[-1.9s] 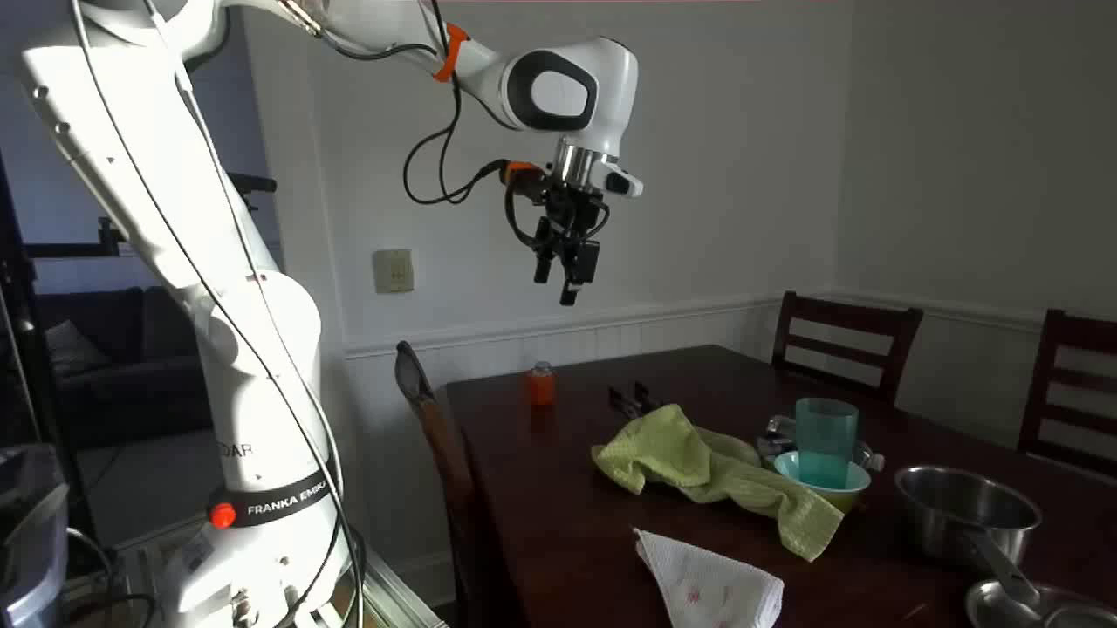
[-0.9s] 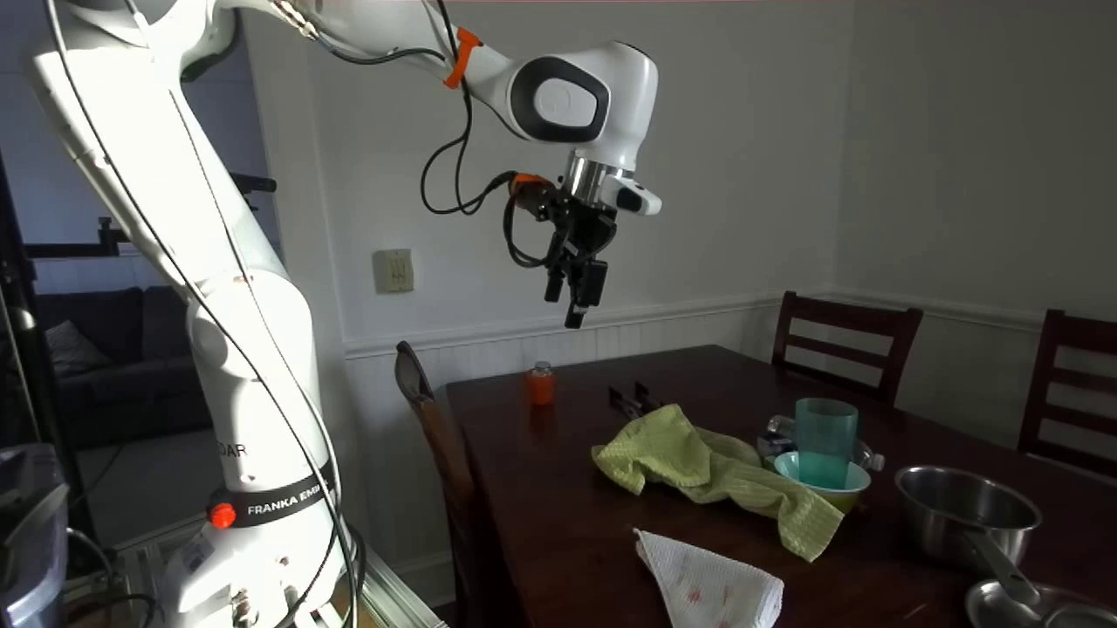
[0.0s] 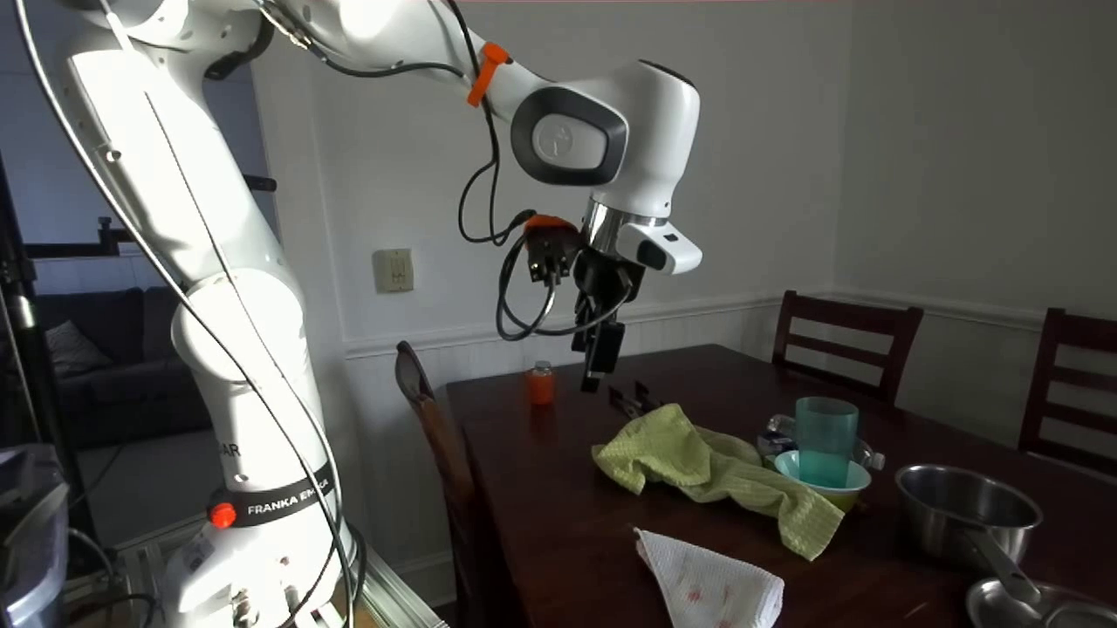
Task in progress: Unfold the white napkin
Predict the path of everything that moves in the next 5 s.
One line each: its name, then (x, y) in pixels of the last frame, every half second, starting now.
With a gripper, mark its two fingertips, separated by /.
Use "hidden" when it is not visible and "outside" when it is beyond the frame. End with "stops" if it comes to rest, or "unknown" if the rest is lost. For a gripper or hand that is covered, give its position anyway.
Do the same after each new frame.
gripper: (588, 392)/(580, 355) (586, 428)/(585, 387) (612, 477)/(616, 423) (621, 485)/(625, 431) (643, 533)/(638, 469) (678, 587)/(657, 512) outside/(667, 557) outside/(667, 554) outside/(672, 572) outside/(694, 598) outside/(703, 615)

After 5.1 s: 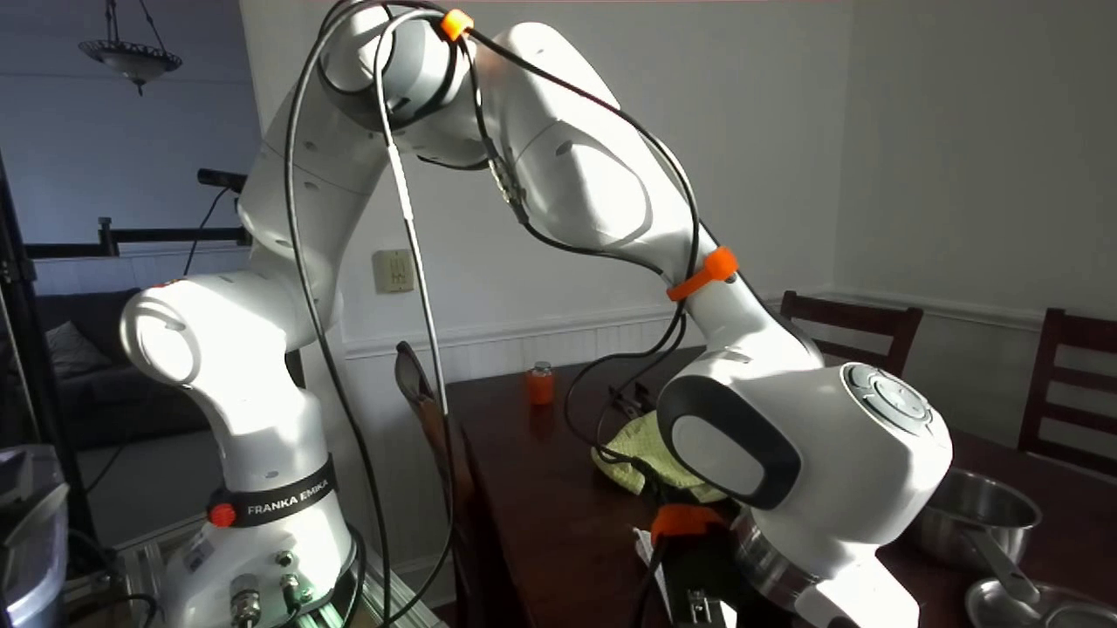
white napkin: (712, 590) (712, 590) (712, 593) (716, 592) (719, 591) (719, 590) (724, 574) (725, 551) (730, 541) (730, 539) (737, 520)
gripper: outside/(700, 620) outside outside outside (779, 593)/(777, 588) (780, 585)/(778, 581) (761, 502)/(759, 498) (738, 457)/(737, 453) (733, 443)/(732, 439) (733, 443)/(731, 439) (719, 416)/(718, 413)

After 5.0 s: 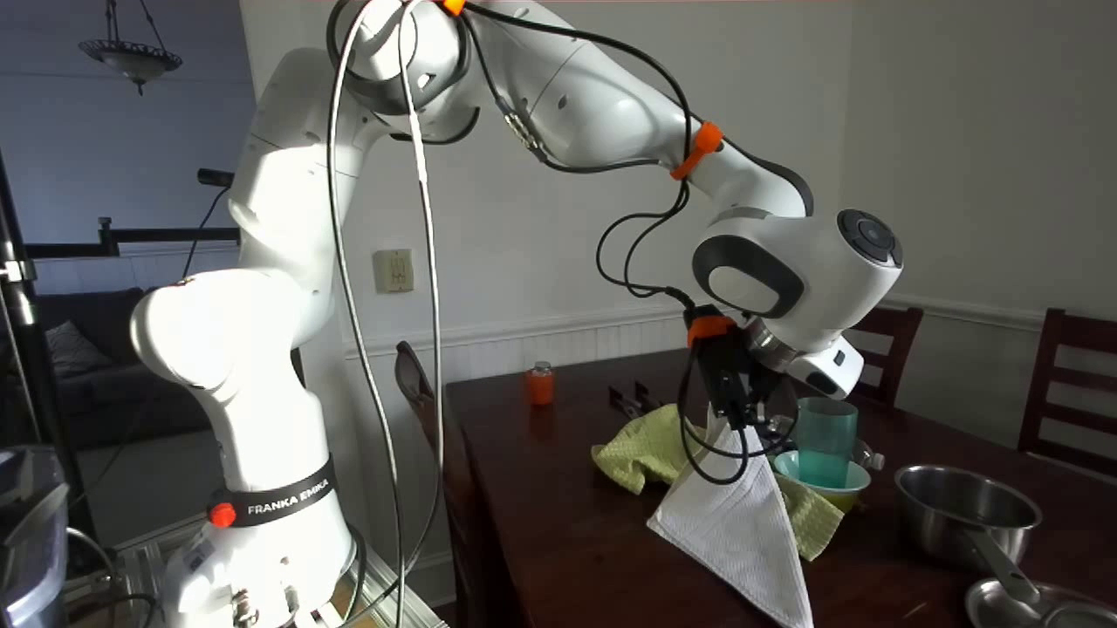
gripper: (719, 416)/(718, 413) (706, 399)/(704, 391) (738, 421)/(727, 388) (762, 441)/(739, 392) (769, 485)/(743, 437) (769, 527)/(739, 480) (753, 541)/(734, 505) (756, 543)/(750, 533) (758, 566)/(758, 566) (771, 599)/(771, 598) (789, 591)/(789, 591)

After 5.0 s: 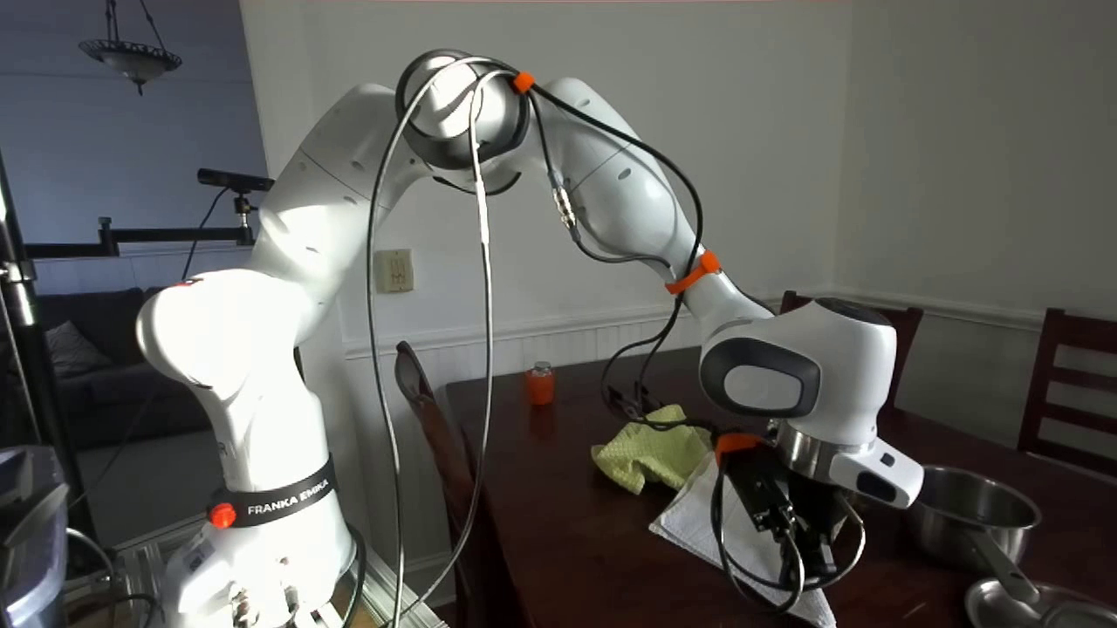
white napkin: (745, 532) (745, 532) (745, 534) (745, 536) (745, 543) (743, 580) (738, 600) stops
gripper: (789, 591)/(789, 591) (774, 545)/(774, 544) (753, 571)/(753, 571) (753, 572)/(753, 572) (757, 584)/(757, 584) outside outside (752, 622)/(747, 606) (697, 617)/(689, 573) (667, 617)/(663, 566) (650, 616)/(650, 582)

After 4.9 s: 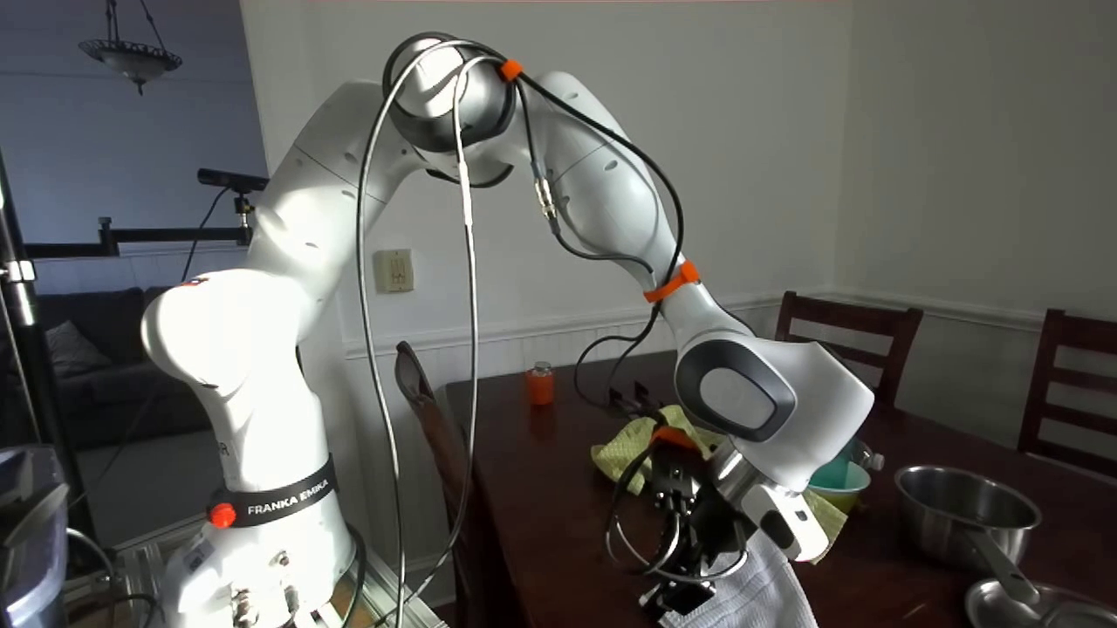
white napkin: (738, 600) (738, 600) (738, 600) (745, 597) (752, 592) (758, 589) (760, 588) (761, 588) (765, 588) (782, 589) (803, 591)
gripper: (651, 615)/(651, 581) (645, 609)/(648, 579) (649, 599)/(651, 585) (655, 596)/(656, 593) (687, 596)/(687, 593) (730, 584)/(730, 582) (786, 577)/(785, 574) (784, 577)/(784, 574) (788, 578)/(788, 575) (859, 588)/(858, 585) (924, 584)/(923, 580)

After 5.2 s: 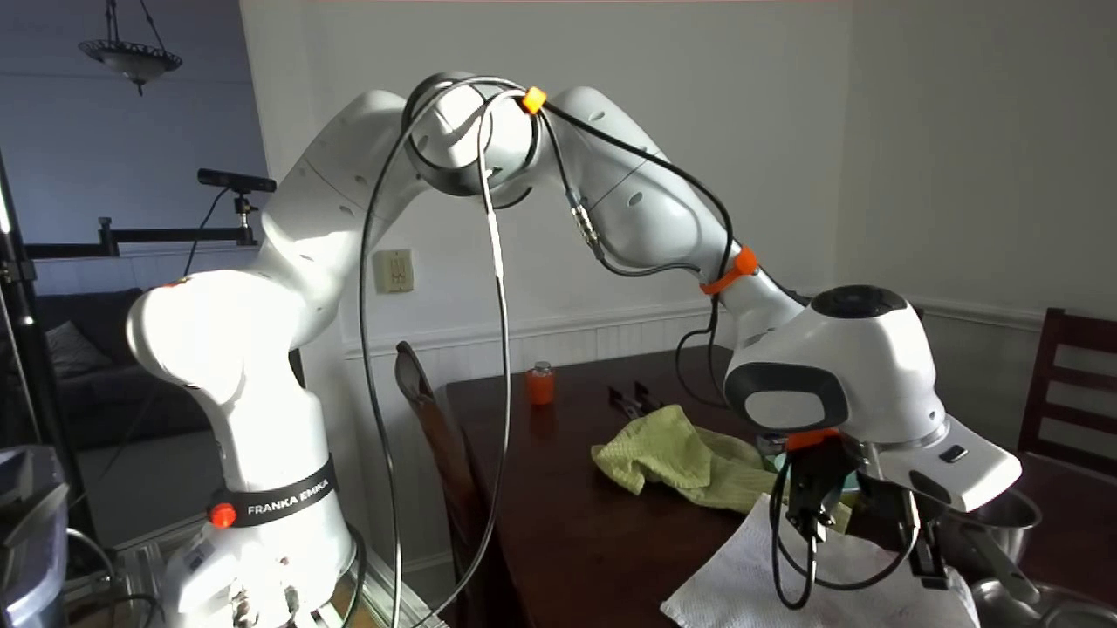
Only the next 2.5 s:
gripper: (934, 586)/(933, 583) (950, 587)/(947, 571) (1013, 564)/(1000, 507) (1009, 569)/(998, 490) (957, 585)/(951, 509) (927, 558)/(920, 490)

